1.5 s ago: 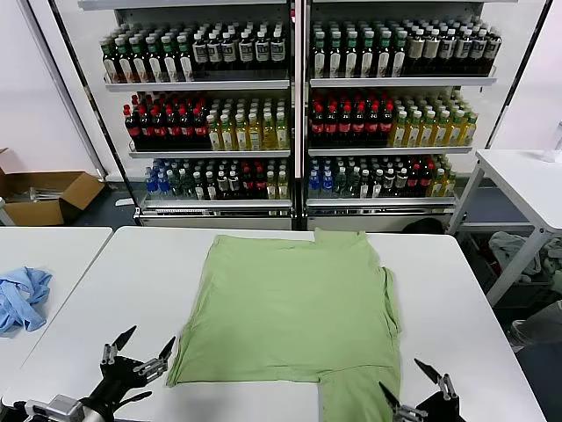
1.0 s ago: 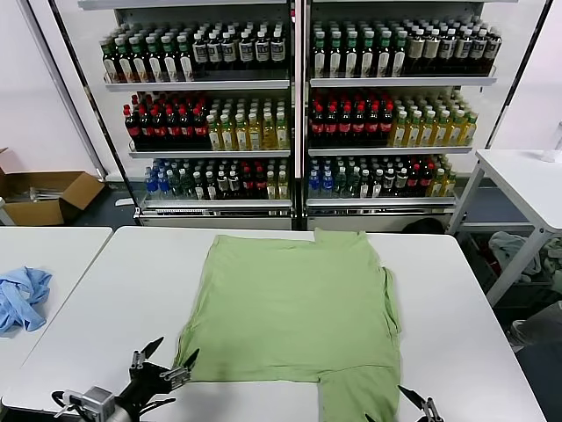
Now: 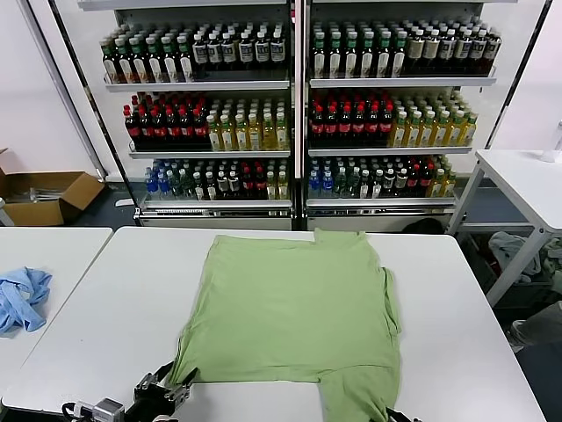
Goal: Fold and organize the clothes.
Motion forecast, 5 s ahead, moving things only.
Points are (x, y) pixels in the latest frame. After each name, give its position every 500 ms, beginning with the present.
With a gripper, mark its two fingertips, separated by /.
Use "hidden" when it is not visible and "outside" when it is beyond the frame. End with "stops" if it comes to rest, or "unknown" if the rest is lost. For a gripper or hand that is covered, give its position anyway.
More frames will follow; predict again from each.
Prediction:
light green T-shirt: (295, 312) (295, 311) (295, 310) (295, 297) (297, 285) (296, 283) (296, 283) (296, 283) (294, 287) (289, 300) (285, 318)
robot's left gripper: (171, 367)/(194, 374) (182, 365)/(186, 367) (192, 336)/(194, 336) (200, 304)/(202, 304) (204, 287)/(206, 287) (185, 279)/(199, 280) (177, 291)/(206, 294) (189, 305)/(203, 307) (193, 314)/(195, 315) (185, 332)/(187, 332) (173, 354)/(175, 355)
robot's right gripper: (391, 411)/(379, 420) (384, 400)/(382, 401) (375, 371)/(373, 372) (383, 317)/(381, 318) (376, 282)/(373, 282) (394, 276)/(374, 280) (410, 310)/(377, 316) (394, 327)/(379, 330) (381, 335)/(379, 336) (386, 353)/(383, 353) (392, 372)/(386, 373)

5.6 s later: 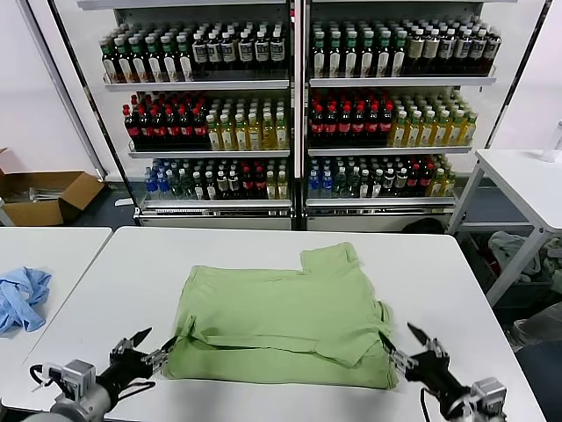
light green T-shirt: (284, 323) (284, 323) (284, 323) (284, 323) (284, 323) (284, 323) (284, 322) (284, 321) (282, 328) (282, 331) (283, 334)
robot's left gripper: (149, 331)/(174, 338) (159, 297)/(189, 305) (181, 263)/(207, 269) (177, 256)/(202, 260) (182, 268)/(207, 273) (193, 274)/(208, 277) (202, 274)/(204, 275) (199, 264)/(201, 264) (191, 271)/(193, 271) (191, 297)/(192, 297) (193, 304)/(195, 305)
robot's right gripper: (414, 319)/(384, 327) (404, 263)/(374, 271) (383, 237)/(357, 243) (365, 234)/(340, 239) (361, 242)/(337, 247) (353, 249)/(343, 252) (345, 245)/(344, 245) (354, 244)/(352, 244) (378, 261)/(377, 261) (384, 301)/(382, 301) (396, 294)/(379, 295)

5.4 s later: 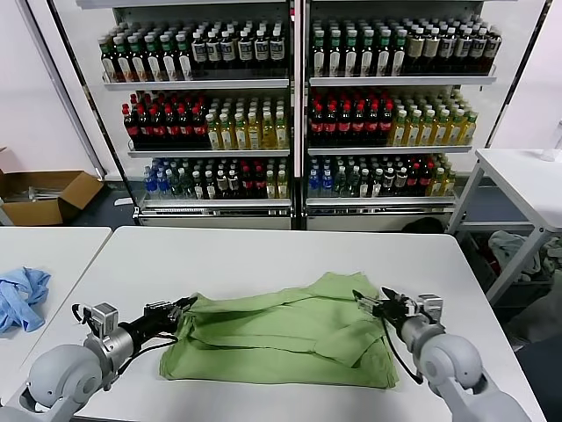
light green T-shirt: (284, 337) (284, 336) (284, 335) (284, 334) (284, 335) (284, 335) (284, 335) (284, 337) (284, 345) stops
robot's left gripper: (194, 298)/(195, 299) (193, 294)/(195, 294) (193, 293)/(194, 293) (188, 288)/(189, 289) (190, 290)/(192, 291) (191, 288)/(192, 289) (190, 287)/(192, 288) (187, 289)/(189, 289) (181, 303)/(182, 304) (176, 331)/(179, 332) (162, 313)/(182, 319)
robot's right gripper: (383, 290)/(356, 291) (368, 291)/(357, 292) (367, 293)/(365, 294) (367, 290)/(365, 291) (370, 293)/(367, 293) (372, 295)/(366, 296) (373, 294)/(371, 294) (374, 288)/(372, 288) (385, 320)/(383, 320) (390, 340)/(386, 341) (430, 309)/(405, 312)

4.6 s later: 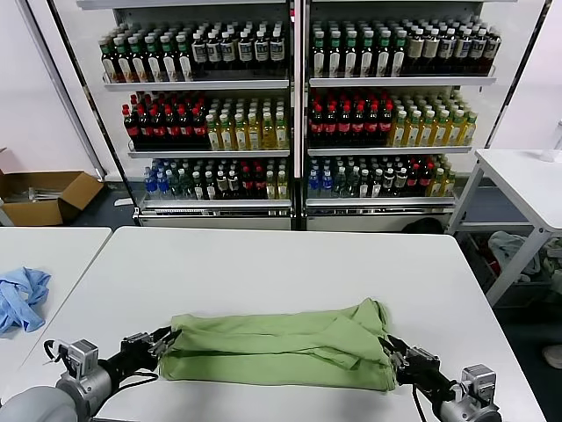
light green T-shirt: (284, 348) (284, 348) (284, 348) (275, 347) (260, 346) (177, 329) (153, 324) (171, 328) (178, 331) (184, 334) (187, 336)
robot's left gripper: (173, 329)/(178, 332) (159, 312)/(184, 318) (147, 340)/(182, 341) (162, 356)/(178, 356) (163, 349)/(165, 349) (67, 293)/(70, 293) (66, 261)/(69, 261) (154, 290)/(156, 290) (199, 322)/(201, 323) (200, 319)/(219, 327) (144, 295)/(177, 299)
robot's right gripper: (392, 338)/(384, 339) (446, 303)/(416, 306) (500, 300)/(460, 300) (511, 300)/(470, 299) (514, 296)/(472, 294) (510, 291)/(469, 290) (512, 295)/(470, 293) (512, 294)/(471, 292) (509, 293)/(468, 291) (505, 291)/(465, 289) (501, 293)/(461, 291)

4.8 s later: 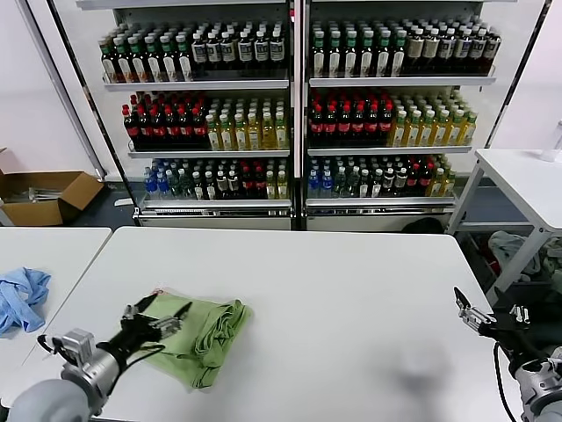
light green T-shirt: (187, 336) (187, 336) (188, 336) (189, 336) (175, 330) (116, 311) (77, 301) (162, 306) (217, 298) (234, 302) (241, 303)
robot's left gripper: (165, 298)/(196, 307) (127, 296)/(160, 297) (129, 309)/(160, 309) (141, 314)/(157, 314) (149, 311)/(152, 311) (75, 292)/(78, 291) (23, 269)/(27, 268) (176, 284)/(180, 284) (250, 279)/(254, 278) (243, 264)/(262, 260) (182, 250)/(215, 246)
robot's right gripper: (501, 293)/(461, 291) (498, 292)/(457, 290) (495, 289)/(454, 288) (498, 288)/(458, 287) (498, 287)/(458, 286) (497, 287)/(457, 285) (494, 289)/(454, 288) (498, 292)/(458, 291) (486, 293)/(446, 293) (434, 291)/(398, 294) (354, 294)/(324, 302)

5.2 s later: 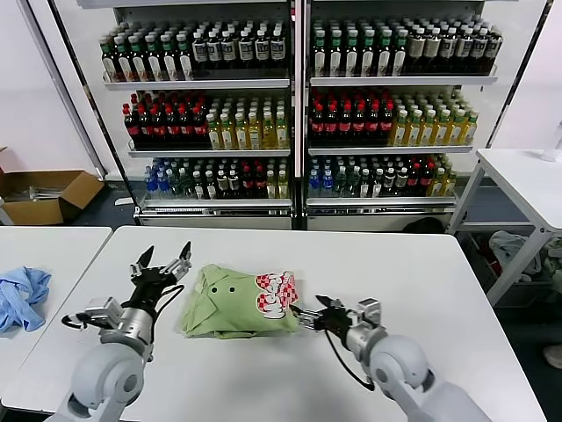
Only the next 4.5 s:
light green T-shirt: (241, 303) (251, 307) (261, 310) (284, 311) stops
robot's left gripper: (160, 247)/(194, 243) (136, 255)/(172, 249) (136, 258)/(171, 251) (141, 258)/(176, 252) (139, 256)/(174, 250) (137, 259)/(172, 252) (135, 262)/(169, 255) (129, 262)/(164, 256) (115, 265)/(151, 262) (107, 276)/(144, 274)
robot's right gripper: (327, 296)/(300, 305) (296, 305)/(283, 310) (300, 313)/(297, 314) (336, 312)/(333, 313) (355, 301)/(336, 310) (317, 283)/(289, 296) (297, 292)/(270, 308) (341, 247)/(310, 258) (463, 268)/(427, 267) (493, 297)/(453, 295)

